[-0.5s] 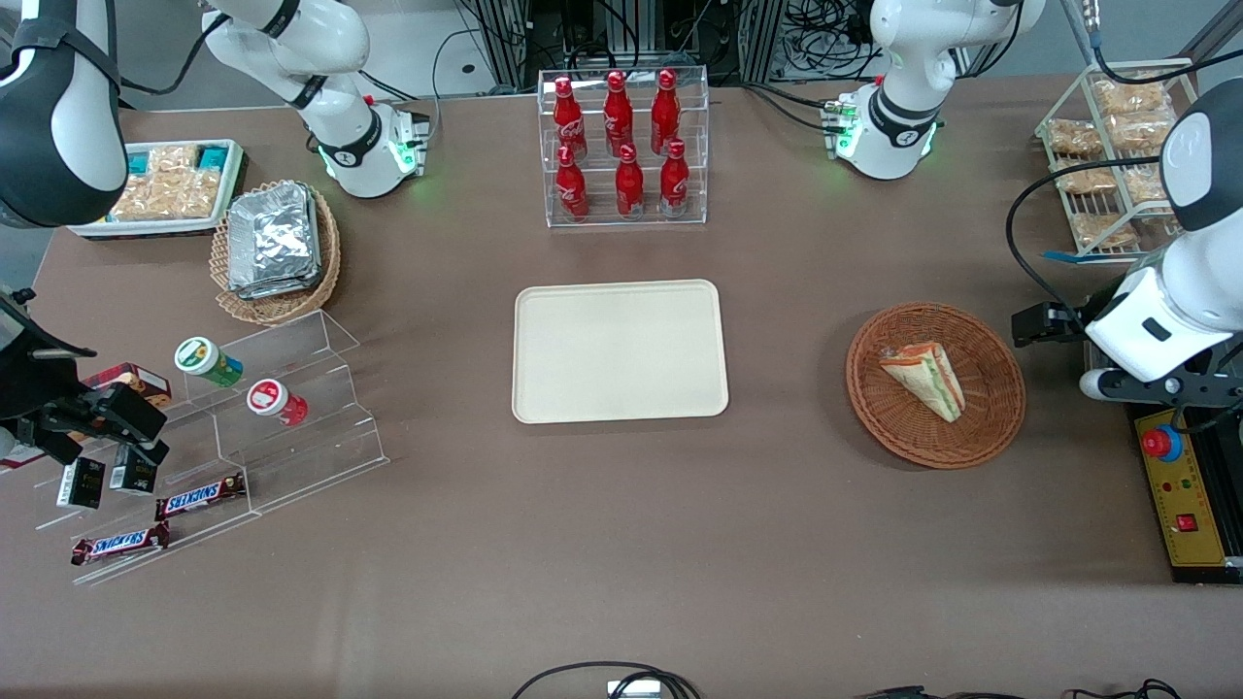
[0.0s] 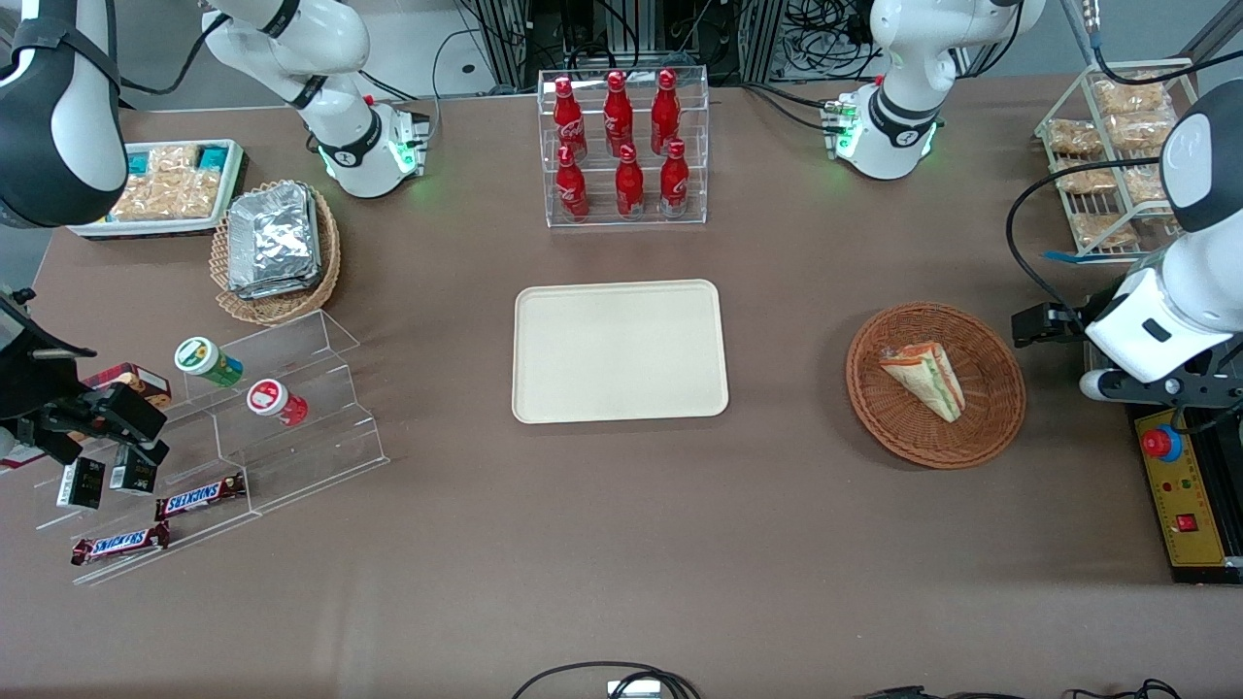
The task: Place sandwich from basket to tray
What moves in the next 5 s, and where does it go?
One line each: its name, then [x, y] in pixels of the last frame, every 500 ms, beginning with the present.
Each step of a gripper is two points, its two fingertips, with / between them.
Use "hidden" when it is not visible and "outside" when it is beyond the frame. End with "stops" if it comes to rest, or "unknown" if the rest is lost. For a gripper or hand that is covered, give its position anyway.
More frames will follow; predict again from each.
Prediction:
wrapped triangular sandwich: [926, 377] [926, 377] [926, 377] [926, 377] [926, 377] [926, 378] [927, 379] [927, 382] [894, 387] [793, 370] [720, 347]
gripper: [1020, 341]/[1098, 344] [1021, 341]/[1099, 345] [991, 366]/[1061, 361] [937, 389]/[994, 372] [912, 379]/[962, 359] [904, 378]/[950, 357] [908, 373]/[935, 361] [925, 370]/[938, 364] [887, 368]/[898, 365] [786, 348]/[797, 349] [710, 310]/[721, 313]

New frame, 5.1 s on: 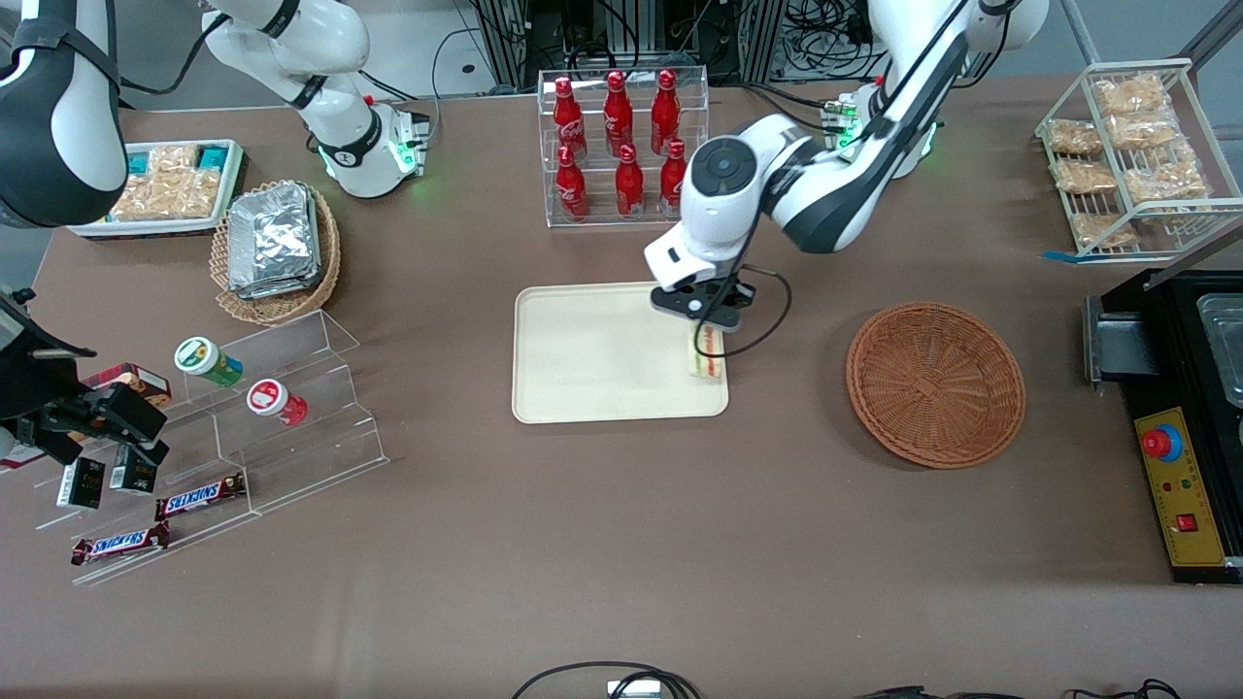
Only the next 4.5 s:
wrapped triangular sandwich: [707, 342] [693, 339] [678, 337] [664, 334] stops
gripper: [700, 309]/[711, 312] [671, 317]/[680, 320] [665, 314]/[675, 318] [656, 310]/[684, 319] [648, 319]/[688, 329] [677, 357]/[724, 357] [757, 410]/[820, 397] [879, 411]/[945, 386] [987, 360]/[1063, 348] [1034, 308]/[1115, 308]

